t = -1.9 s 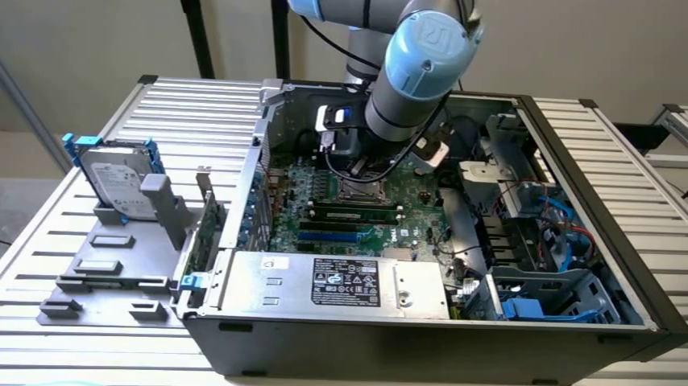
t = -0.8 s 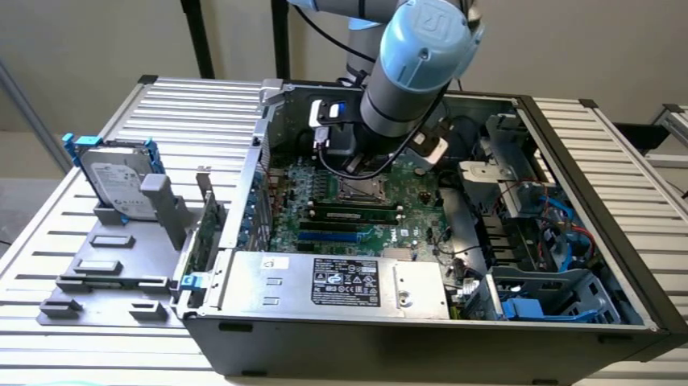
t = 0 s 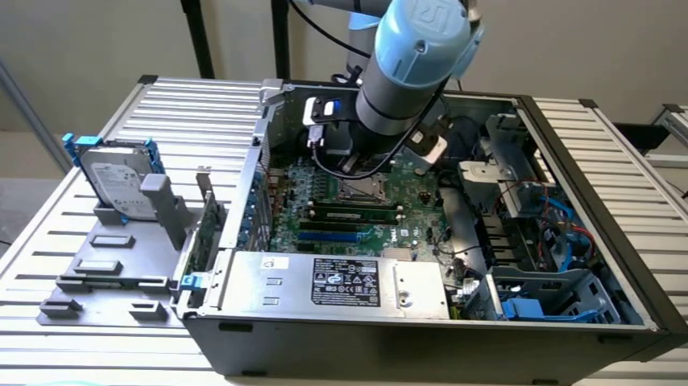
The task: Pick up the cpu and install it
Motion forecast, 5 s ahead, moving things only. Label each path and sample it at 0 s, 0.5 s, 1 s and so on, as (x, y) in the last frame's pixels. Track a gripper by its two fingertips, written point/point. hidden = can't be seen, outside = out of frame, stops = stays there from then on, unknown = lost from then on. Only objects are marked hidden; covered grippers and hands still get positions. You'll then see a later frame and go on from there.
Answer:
gripper: (357, 167)/(357, 167) (358, 171)/(358, 171) (358, 174)/(358, 174) (355, 177)/(355, 177) (351, 180)/(352, 180) (351, 182)/(351, 182) (350, 183)/(350, 183) (347, 184)/(347, 184) (345, 186)/(345, 186) stops

